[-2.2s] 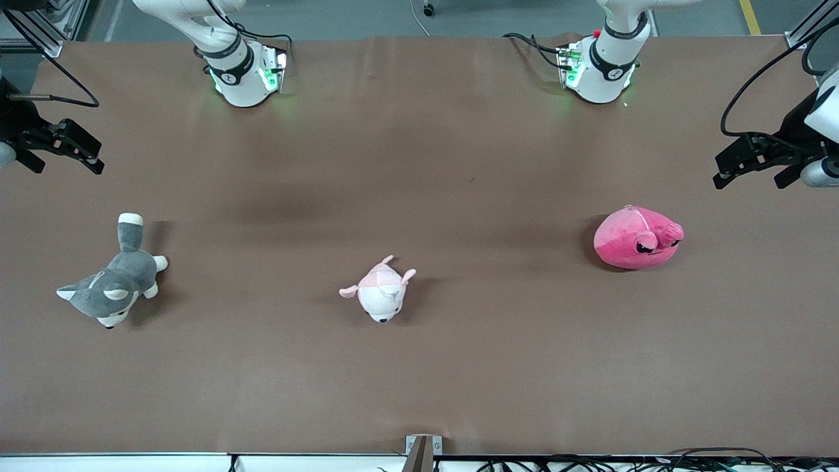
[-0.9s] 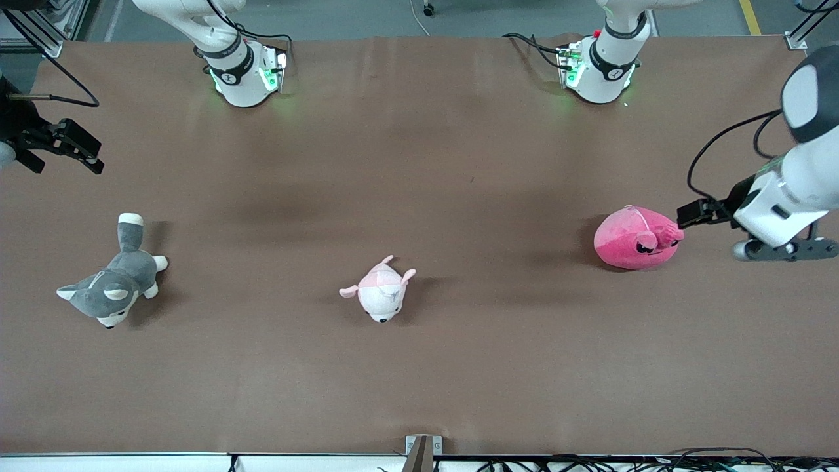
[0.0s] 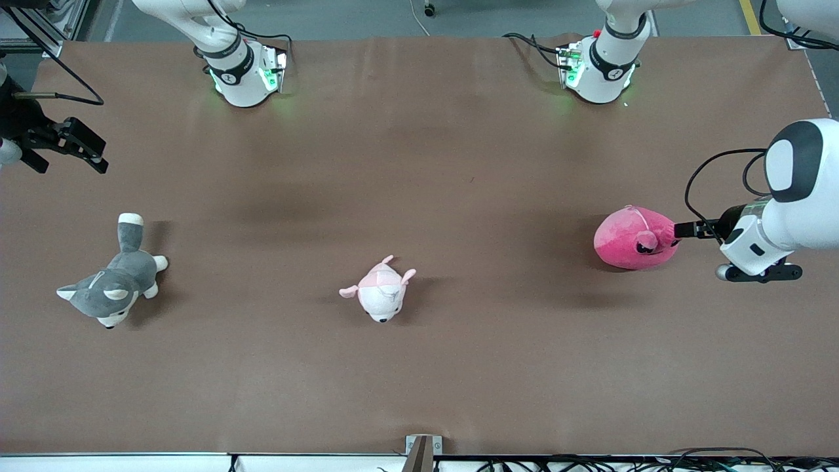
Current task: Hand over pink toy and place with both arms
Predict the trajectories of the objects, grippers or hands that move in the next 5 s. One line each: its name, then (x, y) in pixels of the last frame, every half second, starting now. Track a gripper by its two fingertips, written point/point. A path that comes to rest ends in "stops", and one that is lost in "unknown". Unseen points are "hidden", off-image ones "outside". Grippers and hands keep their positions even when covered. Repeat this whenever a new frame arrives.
round bright pink plush toy: (637, 237) (637, 237) (637, 237) (637, 238) (637, 246) (617, 244) (518, 209) (422, 181) (367, 182) (312, 182) (315, 184)
robot's left gripper: (679, 232)/(721, 230) (667, 232)/(708, 230) (665, 237)/(696, 235) (664, 238)/(688, 238) (672, 238)/(676, 238) (648, 231)/(652, 231) (537, 178)/(542, 178) (407, 147)/(412, 147) (321, 139)/(325, 140) (310, 153)/(315, 154) (310, 156)/(315, 156)
robot's right gripper: (47, 168)/(102, 169) (47, 168)/(102, 169) (47, 168)/(102, 169) (47, 168)/(103, 169) (47, 168)/(103, 169) (48, 168)/(104, 169) (62, 169)/(118, 167) (68, 166)/(125, 162) (80, 169)/(135, 165) (134, 171)/(169, 165) (196, 182)/(222, 174)

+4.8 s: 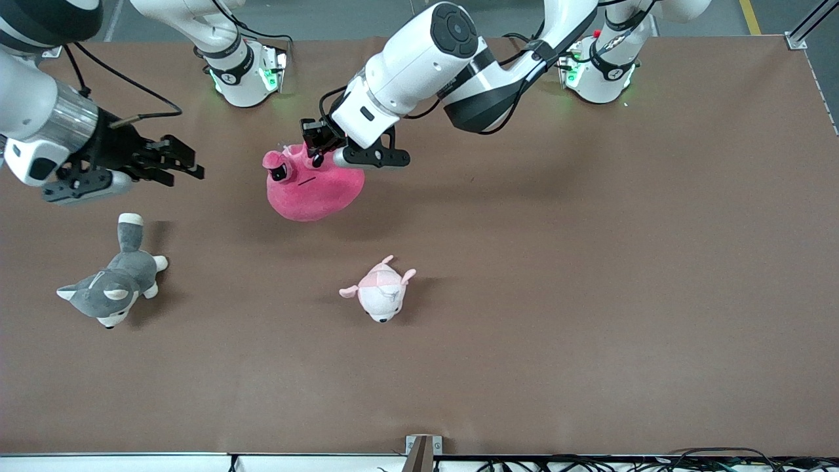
round bright pink plush toy: (315, 184) (316, 185) (317, 185) (317, 186) (320, 185) (305, 194) (285, 206) (265, 217) (249, 253) (242, 270) (242, 274)
robot's left gripper: (310, 156)/(314, 156) (311, 158)/(315, 158) (312, 159)/(316, 160) (312, 161)/(316, 161) (312, 161)/(316, 161) (312, 160)/(316, 161) (305, 158)/(322, 160) (345, 125)/(395, 132) (475, 113)/(528, 123) (601, 140)/(656, 154) (704, 167)/(763, 179)
robot's right gripper: (175, 181)/(204, 174) (228, 179)/(250, 171) (258, 173)/(283, 164) (268, 176)/(293, 168) (266, 175)/(289, 167) (276, 165)/(280, 164) (274, 163)/(278, 162) (233, 189)/(236, 188) (212, 240)/(215, 239) (209, 257)/(212, 257) (214, 261)/(217, 260)

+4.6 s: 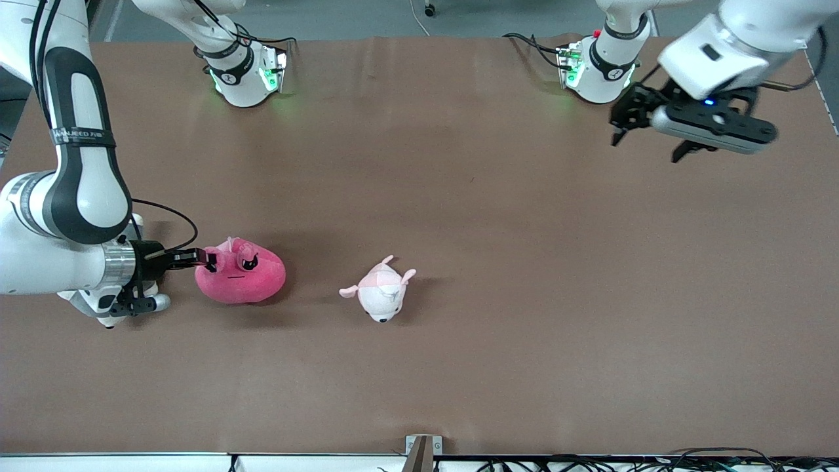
robot's left gripper: (614, 144)/(670, 158) (714, 172)/(772, 182) (732, 191)/(789, 199) (738, 198)/(796, 206) (742, 201)/(800, 209) (743, 201)/(801, 209) (744, 202)/(802, 209) (749, 205)/(807, 211) (749, 205)/(807, 211) (752, 205)/(811, 211) (760, 200)/(822, 206)
robot's right gripper: (210, 258)/(213, 257) (215, 261)/(218, 260) (210, 270)/(223, 268) (130, 269)/(165, 263) (64, 251)/(109, 248) (47, 246)/(98, 248) (2, 219)/(57, 221) (13, 210)/(68, 213) (30, 195)/(83, 197) (35, 190)/(88, 191) (26, 189)/(82, 190)

